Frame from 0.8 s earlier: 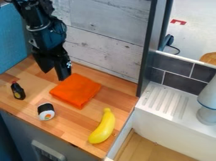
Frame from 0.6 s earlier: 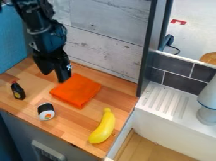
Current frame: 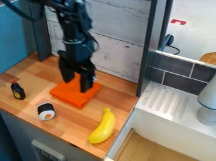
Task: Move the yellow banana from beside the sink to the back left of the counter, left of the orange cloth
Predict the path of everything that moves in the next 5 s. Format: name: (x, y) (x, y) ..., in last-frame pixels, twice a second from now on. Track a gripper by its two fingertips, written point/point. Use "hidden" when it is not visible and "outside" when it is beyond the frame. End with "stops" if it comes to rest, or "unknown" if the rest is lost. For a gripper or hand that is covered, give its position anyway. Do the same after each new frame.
yellow banana: (104, 128) (104, 128) (104, 128) (104, 128) (103, 129) (100, 129) (76, 103) (54, 78) (37, 70) (32, 72) (33, 76)
black robot gripper: (67, 83)/(83, 92) (75, 94)/(93, 105) (86, 106)/(104, 118) (93, 115)/(111, 127) (97, 120)/(113, 130) (98, 124)/(112, 133) (74, 99)/(87, 107) (52, 74)/(64, 81) (36, 67)/(47, 73) (30, 69)/(41, 74) (29, 74)/(42, 81)

